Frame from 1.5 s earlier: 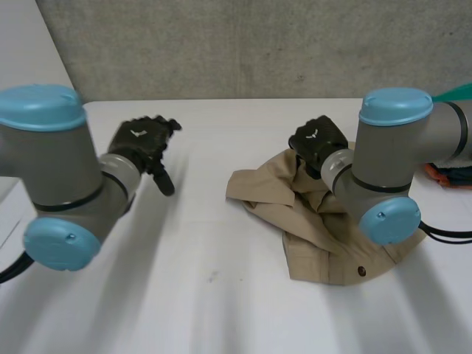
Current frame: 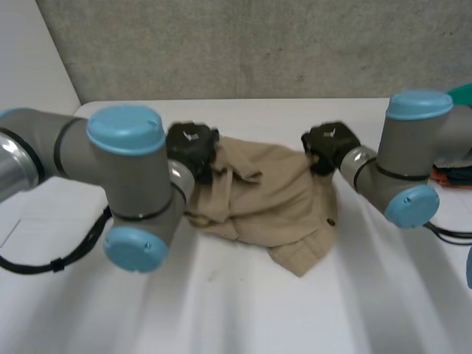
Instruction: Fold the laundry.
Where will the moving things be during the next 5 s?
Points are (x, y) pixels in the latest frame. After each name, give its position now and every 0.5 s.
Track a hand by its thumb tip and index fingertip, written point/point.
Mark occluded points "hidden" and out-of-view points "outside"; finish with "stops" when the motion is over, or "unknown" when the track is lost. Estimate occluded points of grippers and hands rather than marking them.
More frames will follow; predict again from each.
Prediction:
khaki shorts: (263, 199) (234, 73) (217, 177) (229, 214) (232, 215) (229, 215) (233, 182) (237, 167) (238, 178) (238, 190) (249, 250)
left robot hand: (206, 179)/(217, 140) (124, 42)/(138, 25) (128, 85)/(132, 55) (128, 120)/(121, 56) (142, 253)/(152, 191) (150, 315)/(169, 268) (111, 219)/(127, 183) (98, 177)/(113, 144) (121, 211)/(136, 180) (144, 246)/(159, 216) (116, 353)/(174, 271)
right robot hand: (315, 170)/(306, 150) (354, 58)/(343, 40) (323, 93)/(312, 67) (318, 118)/(309, 56) (325, 215)/(305, 170) (327, 252)/(305, 224) (372, 177)/(351, 150) (389, 150)/(367, 123) (365, 180)/(344, 156) (341, 211)/(321, 188) (368, 282)/(339, 265)

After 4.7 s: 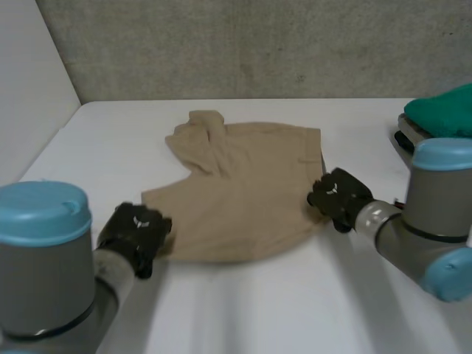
khaki shorts: (238, 194) (248, 250) (246, 250) (246, 250) (246, 250) (246, 249) (241, 245) (230, 236) (228, 236) (241, 250) (249, 259)
left robot hand: (153, 260)/(168, 231) (144, 287)/(191, 221) (181, 185)/(205, 151) (180, 187)/(197, 162) (178, 194)/(192, 171) (165, 191)/(177, 172) (171, 214)/(186, 182) (152, 265)/(171, 209) (141, 305)/(162, 245) (144, 330)/(163, 294) (145, 344)/(163, 323)
right robot hand: (332, 223)/(311, 201) (359, 281)/(331, 261) (346, 279)/(320, 255) (346, 279)/(320, 255) (346, 278)/(319, 255) (346, 277)/(320, 253) (342, 268)/(318, 245) (332, 250)/(313, 228) (336, 253)/(318, 231) (362, 287)/(336, 266) (378, 308)/(347, 286)

